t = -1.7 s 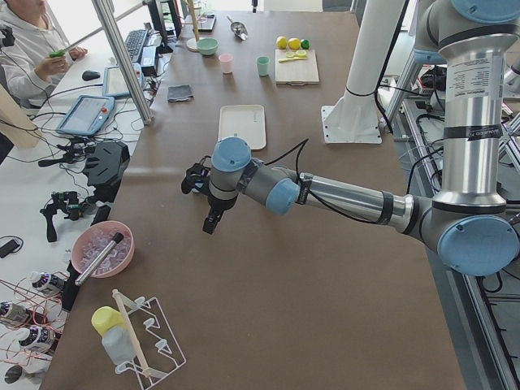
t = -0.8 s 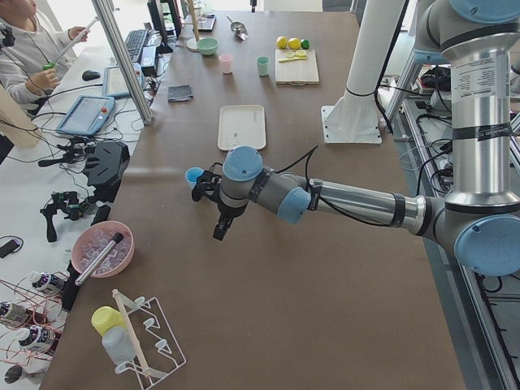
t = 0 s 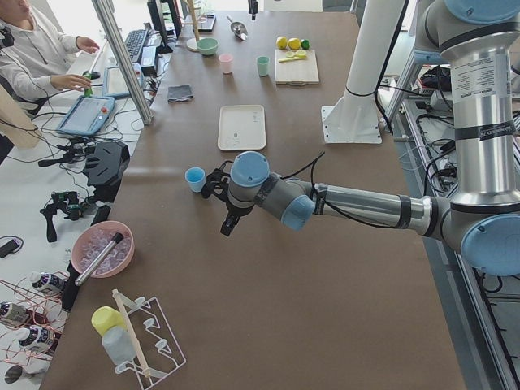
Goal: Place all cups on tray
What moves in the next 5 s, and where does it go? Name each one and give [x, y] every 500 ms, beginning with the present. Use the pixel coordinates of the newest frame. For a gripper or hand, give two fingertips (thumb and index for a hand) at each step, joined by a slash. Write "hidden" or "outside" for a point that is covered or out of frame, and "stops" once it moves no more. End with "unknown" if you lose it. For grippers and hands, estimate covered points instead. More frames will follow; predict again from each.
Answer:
green cup: [262, 66] [262, 66] [262, 66] [262, 66] [262, 66] [262, 66] [257, 69] [252, 74] [246, 84] hidden hidden
pale yellow cup: hidden hidden hidden hidden hidden hidden hidden [261, 184] [261, 184] [256, 162] [252, 139]
hand on the left: [84, 77]/[91, 82] outside outside outside outside outside outside [19, 60]/[24, 65] [39, 79]/[44, 84] outside outside
hand on the right: [92, 44]/[99, 48] [76, 58]/[79, 63] [61, 73]/[59, 78] [52, 81]/[48, 87] [51, 83]/[48, 88] [50, 84]/[47, 89] outside outside [55, 66]/[59, 73] [61, 65]/[64, 71] [66, 64]/[68, 69]
robot's left gripper: [228, 231]/[242, 208] [229, 238]/[241, 215] [226, 236]/[237, 212] [226, 232]/[236, 209] [226, 232]/[236, 209] [226, 232]/[236, 208] [236, 217]/[241, 194] [253, 194]/[254, 175] [261, 192]/[262, 178] [259, 179]/[259, 177] [252, 139]/[252, 139]
robot's right gripper: [253, 20]/[250, 14] [255, 25]/[251, 19] [258, 33]/[255, 28] [260, 49]/[258, 44] [260, 58]/[259, 53] [261, 62]/[260, 58] [260, 62]/[260, 62] [251, 70]/[251, 70] [246, 80]/[246, 80] [245, 89]/[245, 88] [249, 95]/[249, 95]

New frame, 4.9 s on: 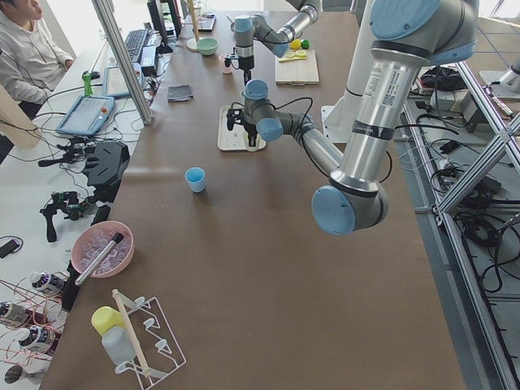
pink cup: [226, 63] [226, 63] [226, 63] [226, 63] [226, 63] [226, 63] [226, 64] [224, 72] [223, 80] [225, 87] hidden
blue cup: [195, 180] [195, 180] [195, 180] [195, 180] [195, 180] [195, 180] [195, 180] [195, 180] [195, 180] [199, 174] [213, 154]
pale yellow cup: [252, 140] [253, 135] [254, 131] stops
hand on the left: outside outside outside [41, 81]/[47, 86] [42, 75]/[48, 80] [44, 69]/[50, 73] [45, 63]/[51, 67] [44, 64]/[50, 68] [43, 65]/[49, 69] [36, 70]/[43, 74] [35, 74]/[41, 79]
hand on the right: [67, 64]/[69, 69] [63, 65]/[66, 71] [60, 66]/[62, 73] [56, 65]/[59, 73] [55, 63]/[59, 69] [54, 61]/[59, 65] [53, 59]/[58, 62] [50, 60]/[55, 65] [48, 62]/[52, 68] [48, 63]/[52, 70] [55, 63]/[60, 69]
robot's left gripper: [251, 146]/[251, 145] [256, 130]/[256, 129] [255, 131]/[255, 131] [250, 134]/[251, 126] [239, 135]/[241, 120] [230, 142]/[233, 127] [207, 168]/[214, 152] [191, 187]/[198, 171] [189, 190]/[194, 178] [192, 181]/[192, 181] [202, 153]/[203, 152]
robot's right gripper: [248, 95]/[248, 94] [244, 90]/[245, 87] [231, 65]/[233, 58] [225, 51]/[226, 44] [224, 53]/[227, 45] [226, 57]/[229, 50] [229, 60]/[231, 56] [225, 62]/[225, 62] [223, 73]/[223, 72] [230, 87]/[230, 87] [234, 97]/[234, 97]

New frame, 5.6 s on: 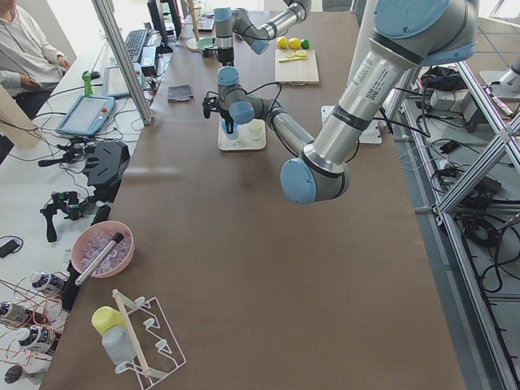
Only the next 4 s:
hand on the left: [34, 80]/[40, 86] [33, 78]/[38, 83] [32, 76]/[37, 81] outside outside outside outside [72, 70]/[76, 74] [72, 70]/[76, 74]
robot's left gripper: [230, 134]/[230, 133] [234, 136]/[234, 132] [208, 170]/[214, 152] [188, 215]/[200, 195] [194, 251]/[206, 228] [205, 263]/[216, 240] [204, 262]/[215, 239] [196, 253]/[209, 231] [196, 253]/[209, 231]
robot's right gripper: [226, 90]/[230, 85] [223, 77]/[228, 71] [220, 63]/[224, 58] [227, 44]/[228, 38] [243, 27]/[243, 21] [246, 23]/[246, 17] stops

